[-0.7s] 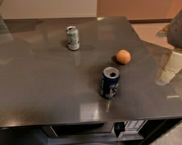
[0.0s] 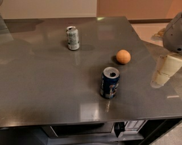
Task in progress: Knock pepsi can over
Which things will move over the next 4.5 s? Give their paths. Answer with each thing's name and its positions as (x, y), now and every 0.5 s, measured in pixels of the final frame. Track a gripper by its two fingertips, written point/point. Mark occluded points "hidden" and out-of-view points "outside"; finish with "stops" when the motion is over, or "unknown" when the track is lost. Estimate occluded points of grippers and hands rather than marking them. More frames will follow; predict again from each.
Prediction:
blue pepsi can: (110, 83) (110, 83) (110, 83) (110, 83) (109, 81) (109, 79) (114, 74) (120, 70) (125, 73) (126, 76)
robot gripper: (154, 86)/(152, 38) (138, 90)/(138, 45) (125, 92)/(127, 50) (115, 94)/(119, 53) (109, 90)/(112, 61) (106, 84)/(108, 67) (110, 79)/(112, 62) (116, 74)/(118, 58) (121, 77)/(121, 60) (123, 81)/(123, 64)

